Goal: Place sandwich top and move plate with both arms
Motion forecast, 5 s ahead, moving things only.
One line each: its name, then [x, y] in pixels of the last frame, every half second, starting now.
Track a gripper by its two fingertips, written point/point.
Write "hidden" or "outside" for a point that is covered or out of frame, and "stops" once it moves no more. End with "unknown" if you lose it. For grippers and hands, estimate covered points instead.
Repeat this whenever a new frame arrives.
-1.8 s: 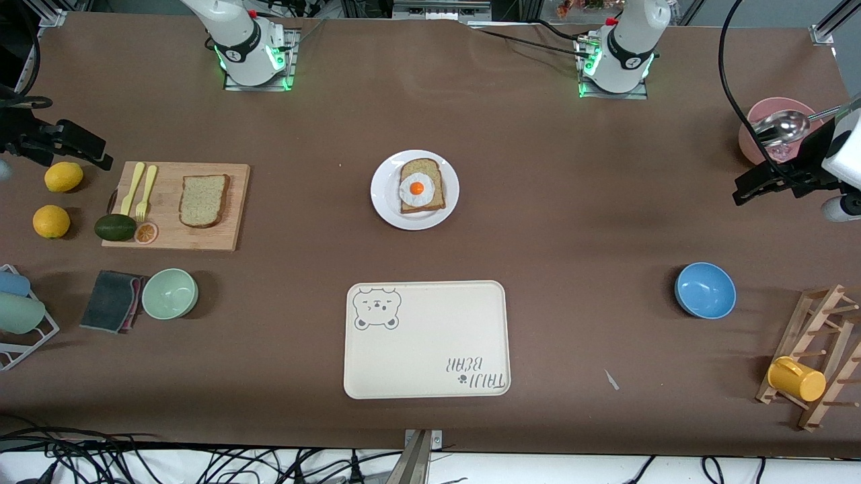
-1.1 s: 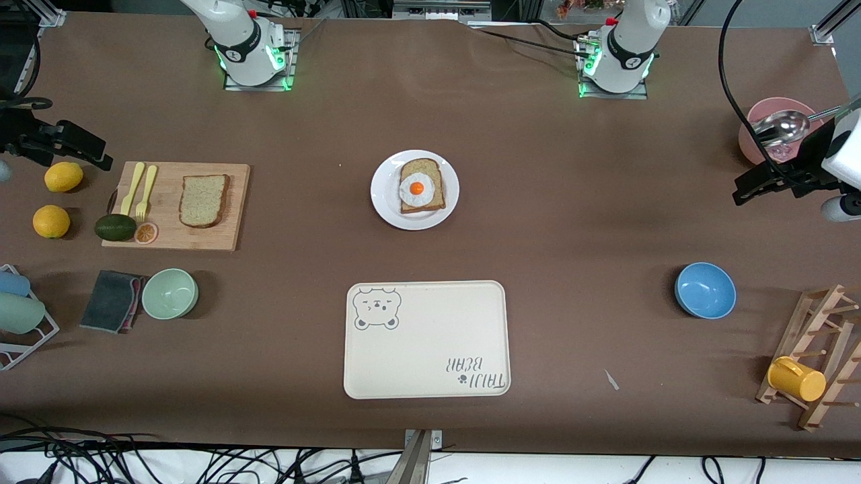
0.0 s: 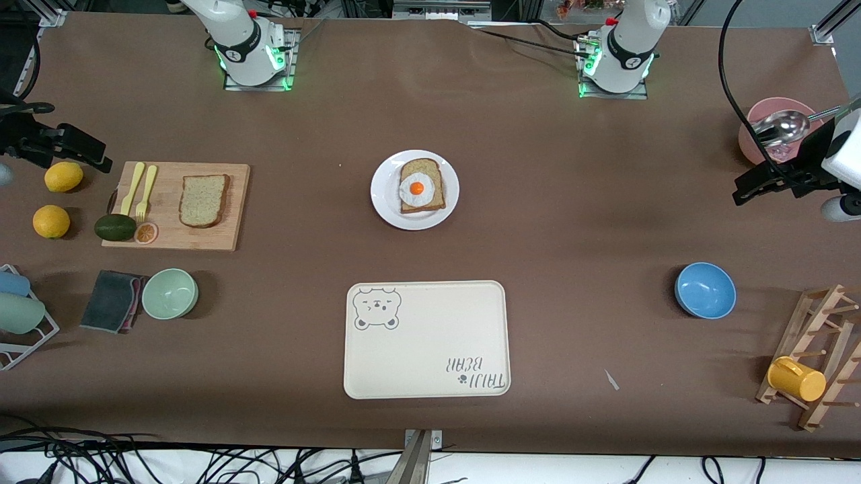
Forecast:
robot's right gripper: [54, 164]/[108, 168] [56, 166]/[110, 170] [71, 177]/[119, 184] [106, 188]/[145, 196] [138, 182]/[173, 186] [154, 180]/[185, 183] [165, 182]/[193, 186] [174, 187]/[199, 191] [175, 189]/[200, 193] [177, 192]/[200, 195] [185, 194]/[195, 195]

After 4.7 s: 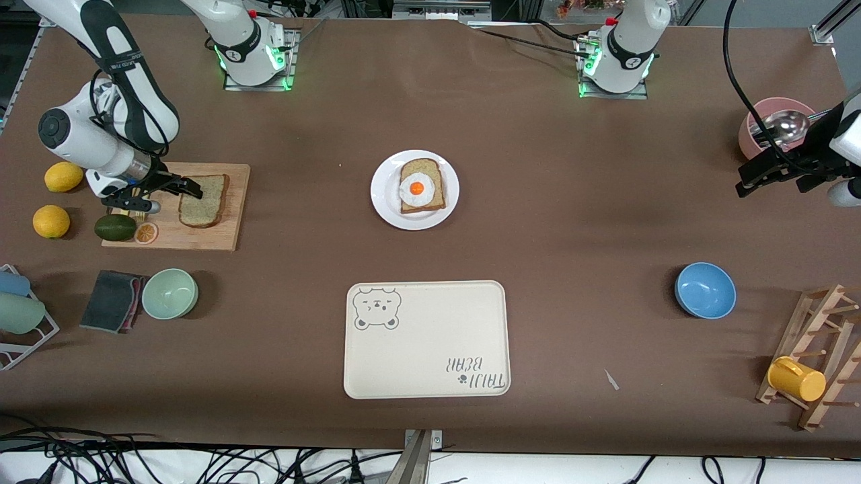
plain bread slice: [203, 200] [208, 202] [213, 204] [222, 205] [257, 201] [292, 197] [346, 184] [388, 178] [407, 174] [413, 174] [414, 176]
robot's left gripper: [740, 191]/[796, 187] [735, 189]/[791, 186] [736, 188]/[793, 184] [741, 182]/[798, 179] [739, 183]/[795, 179] [744, 186]/[799, 182] [760, 189]/[814, 182] stops
robot's right gripper: [179, 192]/[199, 195] [187, 194]/[193, 195] [189, 194]/[190, 195] [195, 195]/[196, 195] [201, 192]/[202, 192] [267, 187]/[268, 187] [326, 165]/[327, 165] [374, 168]/[375, 168] [386, 164]/[387, 164] [395, 164]/[396, 164] [392, 166]/[402, 166]

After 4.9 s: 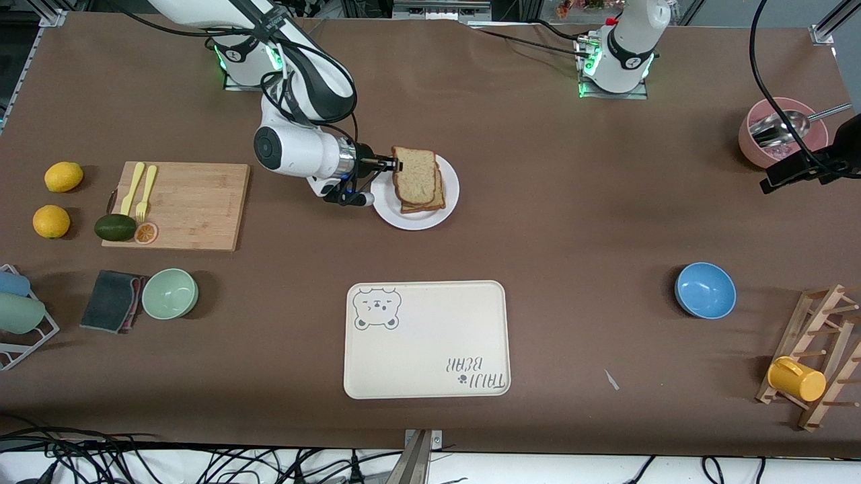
robot's left gripper: [764, 188]/[817, 179] [757, 196]/[809, 188] [721, 223]/[766, 216] [676, 236]/[711, 234] [639, 237]/[665, 242] [594, 230]/[604, 242] [546, 214]/[553, 224] [487, 204]/[499, 213] [460, 194]/[473, 203] [450, 187]/[465, 199] [448, 187]/[463, 197]
robot's right gripper: [394, 166]/[400, 166] [366, 178]/[392, 181] [306, 204]/[334, 209] [209, 210]/[248, 215] [144, 204]/[188, 209] [108, 190]/[155, 198] [101, 178]/[152, 186] stops

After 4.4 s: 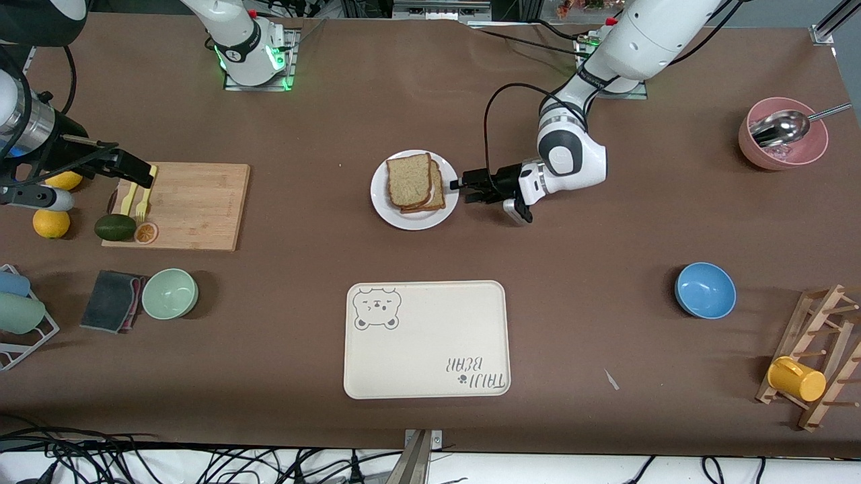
plain bread slice: [409, 180] [409, 180] [409, 180] [409, 180] [409, 180] [408, 180] [406, 181] [408, 189] [409, 218] [413, 264] [424, 305]
white plate: [414, 190] [414, 190] [414, 190] [414, 190] [414, 190] [414, 190] [413, 190] [414, 197] [416, 227] [421, 273] [434, 313]
bread slice with fried egg: [421, 186] [421, 186] [421, 186] [421, 186] [421, 186] [421, 186] [420, 186] [421, 193] [425, 222] [431, 267] [443, 305]
robot's left gripper: [450, 187]/[464, 199] [450, 187]/[464, 198] [443, 184]/[455, 192] [446, 184]/[456, 192] [447, 186]/[452, 190] [447, 186]/[450, 188] [447, 186]/[448, 187] [449, 193]/[450, 193] [451, 219]/[452, 220] [458, 265]/[458, 266] [473, 307]/[474, 307]
robot's right gripper: [97, 174]/[148, 183] [97, 177]/[148, 186] [103, 181]/[153, 188] [108, 184]/[158, 191] [112, 185]/[162, 191] [112, 185]/[162, 192] [109, 185]/[159, 192] stops

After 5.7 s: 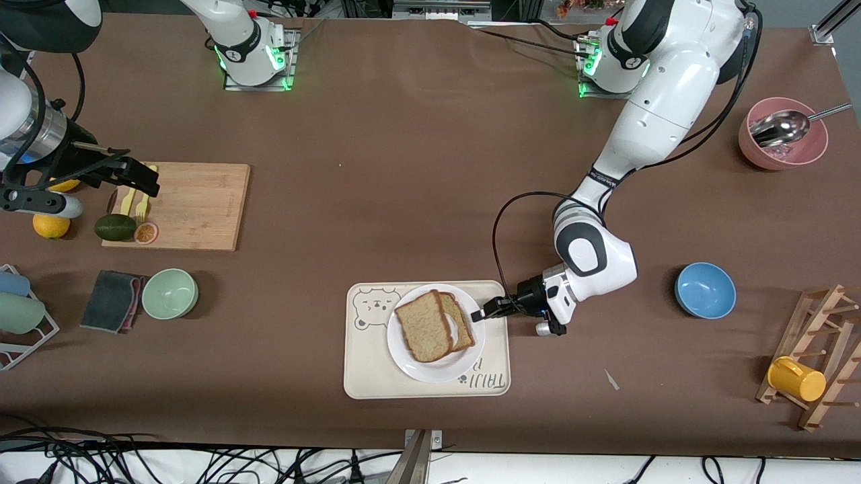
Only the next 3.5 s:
robot's left gripper: [471, 318]/[472, 319] [471, 321]/[483, 323] [488, 319]/[505, 325] [513, 314]/[539, 323] [586, 309]/[619, 316] [707, 284]/[752, 286] [736, 229]/[786, 225] [736, 200]/[788, 195]
robot's right gripper: [102, 183]/[154, 191] [103, 182]/[154, 190] [98, 180]/[148, 190] [84, 179]/[134, 190] stops

